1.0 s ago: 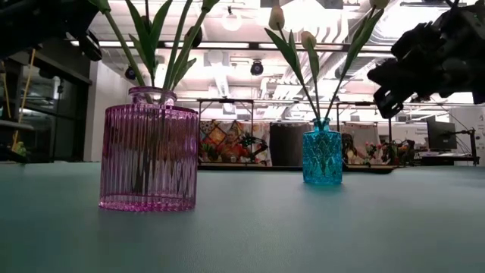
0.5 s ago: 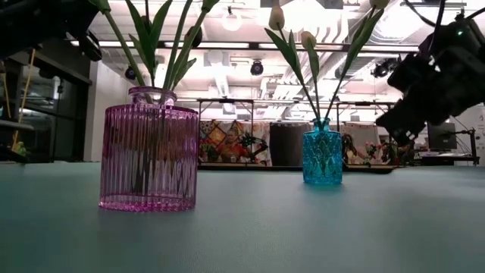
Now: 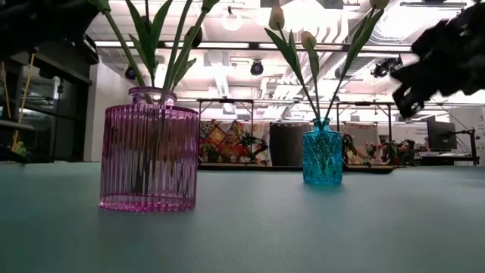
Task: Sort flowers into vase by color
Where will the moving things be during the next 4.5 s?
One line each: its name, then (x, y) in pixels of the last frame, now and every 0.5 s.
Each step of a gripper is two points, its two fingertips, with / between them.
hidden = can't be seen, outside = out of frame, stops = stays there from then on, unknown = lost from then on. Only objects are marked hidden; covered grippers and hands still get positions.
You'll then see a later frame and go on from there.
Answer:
robot's left gripper: outside (110, 57)/(110, 57) stops
robot's right gripper: (390, 86)/(390, 86) (401, 37)/(401, 37) (400, 44)/(400, 44) (400, 49)/(400, 49) stops

